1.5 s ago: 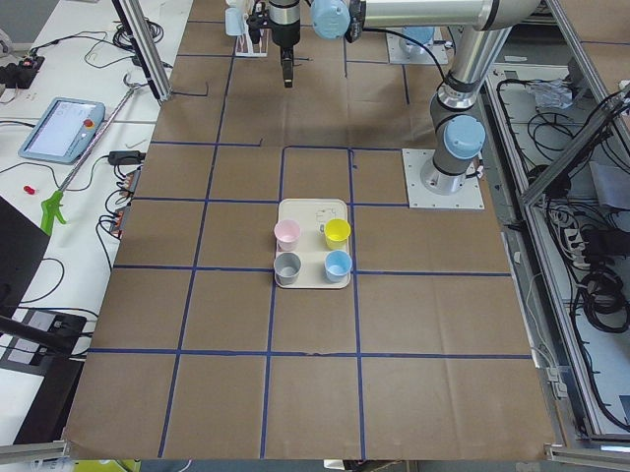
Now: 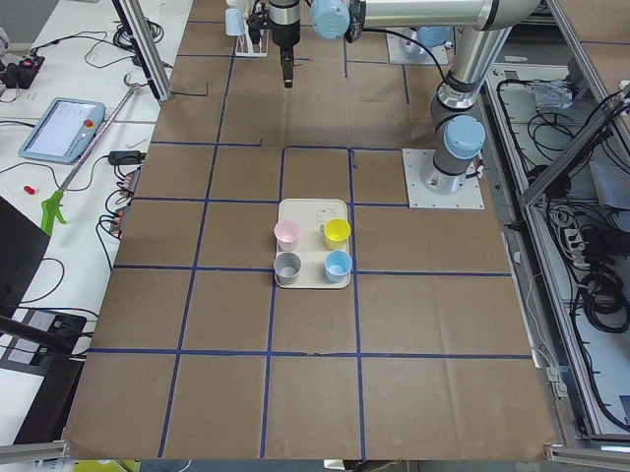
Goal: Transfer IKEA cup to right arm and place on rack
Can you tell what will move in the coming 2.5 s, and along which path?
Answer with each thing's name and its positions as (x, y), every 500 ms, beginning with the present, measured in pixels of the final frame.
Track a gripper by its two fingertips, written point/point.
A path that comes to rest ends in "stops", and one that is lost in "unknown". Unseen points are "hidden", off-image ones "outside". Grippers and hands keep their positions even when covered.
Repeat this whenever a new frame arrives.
robot's right gripper: (304, 0)/outside outside stops

